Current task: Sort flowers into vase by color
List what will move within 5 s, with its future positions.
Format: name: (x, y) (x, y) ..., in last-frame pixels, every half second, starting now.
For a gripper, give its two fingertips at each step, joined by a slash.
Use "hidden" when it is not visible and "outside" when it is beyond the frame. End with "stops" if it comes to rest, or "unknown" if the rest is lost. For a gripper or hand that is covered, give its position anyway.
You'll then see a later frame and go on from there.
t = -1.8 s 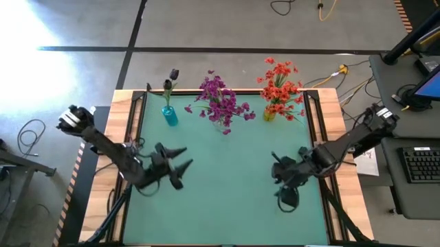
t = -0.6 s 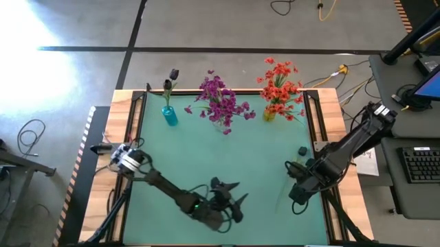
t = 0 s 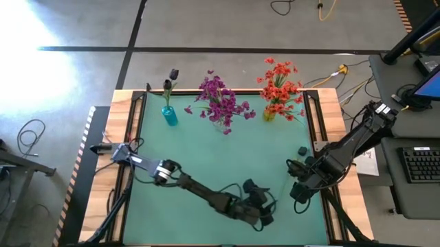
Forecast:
black tulip with green stem: (291, 176) (291, 176) (274, 168) (256, 160) (245, 156) (242, 158) (240, 159) (239, 159) (236, 159) stops
robot's left gripper: (270, 190)/(276, 201) (270, 190)/(277, 200) (275, 191)/(280, 202) (267, 184)/(272, 190) (248, 182)/(250, 187) (227, 179)/(231, 184) (212, 172)/(216, 175) (196, 170)/(199, 172) (195, 169)/(199, 172) (210, 167)/(213, 169) (215, 163)/(222, 165)
robot's right gripper: (295, 189)/(299, 181) (293, 187)/(297, 179) (293, 186)/(296, 179) (292, 186)/(296, 179) (292, 185)/(295, 178) (277, 181)/(281, 173) (261, 177)/(264, 172) (256, 181)/(257, 179) (239, 199)/(239, 199) (259, 180)/(259, 180) (265, 174)/(265, 174)

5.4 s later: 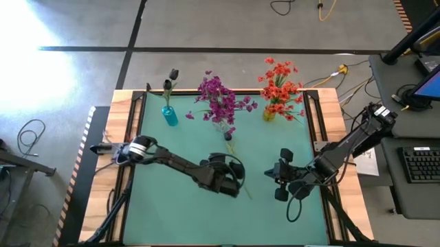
black tulip with green stem: (236, 163) (237, 163) (240, 162) (235, 163) (231, 167) (234, 175) (235, 179) (226, 175) (212, 169) (197, 164) (198, 175)
robot's left gripper: (223, 159)/(232, 160) (231, 157)/(239, 158) (237, 158)/(245, 160) (233, 157)/(234, 157) (225, 166)/(225, 166) (230, 175)/(230, 175) (232, 182)/(232, 182) (219, 164)/(219, 164) (201, 165)/(201, 165) (196, 163)/(196, 163) (199, 172)/(199, 172)
robot's right gripper: (265, 174)/(265, 174) (265, 174)/(265, 174) (265, 174)/(265, 174) (265, 174)/(265, 174) (272, 177)/(272, 177) (274, 181)/(274, 181) (271, 185)/(271, 185) (265, 187)/(265, 187) (249, 178)/(249, 178) (234, 183)/(234, 183) (225, 167)/(225, 163)

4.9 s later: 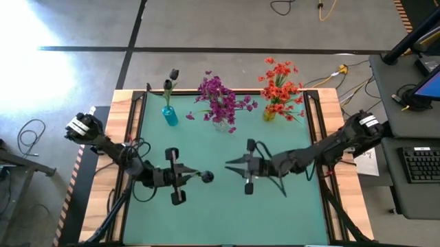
black tulip with green stem: (198, 176) (198, 172) (213, 177) (218, 177) (220, 172) (220, 169) (220, 168) (211, 158) (187, 135) (164, 113) (147, 86)
robot's left gripper: (198, 171)/(198, 171) (201, 169)/(201, 169) (212, 176)/(212, 176) (216, 176)/(216, 176) (215, 170)/(216, 175) (216, 166)/(218, 179) (223, 164)/(225, 174) (224, 167)/(224, 168) (203, 147)/(203, 147) (168, 115)/(168, 115) (144, 85)/(144, 85)
robot's right gripper: (225, 166)/(226, 164) (226, 178)/(225, 166) (219, 181)/(218, 167) (215, 181)/(214, 172) (214, 176)/(214, 175) (218, 170)/(218, 170) (218, 170)/(218, 170) (219, 172)/(219, 165) (231, 169)/(230, 158) (229, 168)/(229, 156) (228, 166)/(228, 155)

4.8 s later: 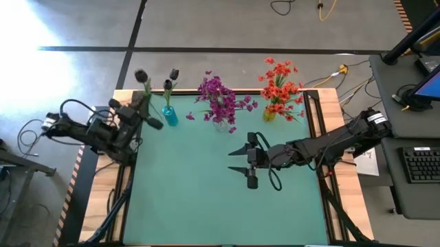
black tulip with green stem: (149, 90) (143, 80) (148, 82) (154, 84) (157, 90) (161, 97) (160, 102) (158, 99) (157, 93) stops
robot's left gripper: (150, 95)/(150, 95) (145, 82)/(145, 82) (151, 84)/(151, 84) (154, 84)/(154, 84) (156, 85)/(156, 85) (154, 86)/(158, 87) (153, 100)/(163, 104) (163, 117)/(173, 125) (164, 188)/(167, 198) (178, 204)/(178, 205) (172, 177)/(172, 177)
robot's right gripper: (228, 166)/(229, 155) (228, 166)/(228, 155) (228, 166)/(228, 155) (228, 166)/(229, 155) (228, 166)/(229, 155) (228, 166)/(229, 155) (229, 167)/(229, 155) (237, 172)/(236, 161) (260, 168)/(258, 157) (265, 169)/(263, 158) (267, 167)/(265, 156)

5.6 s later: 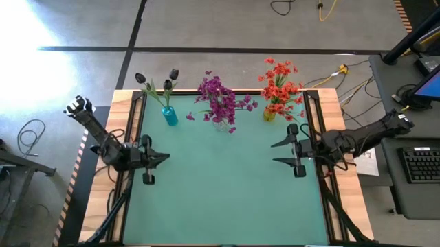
robot's left gripper: (169, 157)/(169, 157) (170, 145)/(170, 145) (167, 142)/(167, 142) (167, 140)/(167, 140) (168, 140)/(168, 140) (169, 141)/(169, 141) (170, 143)/(170, 143) stops
robot's right gripper: (273, 157)/(271, 146) (272, 152)/(270, 141) (276, 145)/(275, 134) (276, 150)/(274, 140) (275, 147)/(273, 137) (279, 151)/(277, 141) stops

